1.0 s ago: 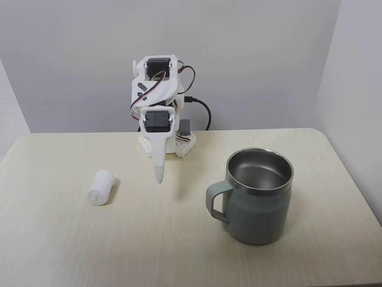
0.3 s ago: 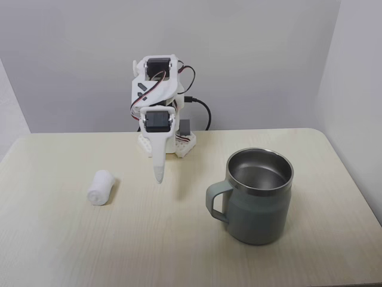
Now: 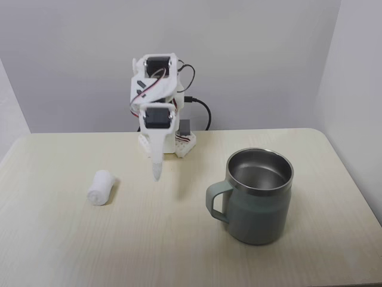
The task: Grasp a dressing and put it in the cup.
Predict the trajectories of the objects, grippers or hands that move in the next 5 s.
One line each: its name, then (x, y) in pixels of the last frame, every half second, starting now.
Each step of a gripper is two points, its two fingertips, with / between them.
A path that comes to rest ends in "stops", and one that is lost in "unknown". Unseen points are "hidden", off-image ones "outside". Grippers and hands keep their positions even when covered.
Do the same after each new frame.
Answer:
white gauze roll: (101, 187) (101, 187) (101, 187) (101, 187) (101, 187) (93, 187) (102, 180) (136, 150) (213, 126) (261, 151) (261, 184)
white robot gripper: (157, 178)/(157, 181) (129, 132)/(137, 133) (107, 131)/(125, 133) (88, 159)/(119, 165) (87, 189)/(115, 197) (84, 190)/(101, 195) (91, 182)/(109, 189) (125, 152)/(145, 156) (203, 133)/(226, 132) (249, 146)/(275, 148) (253, 152)/(286, 156)

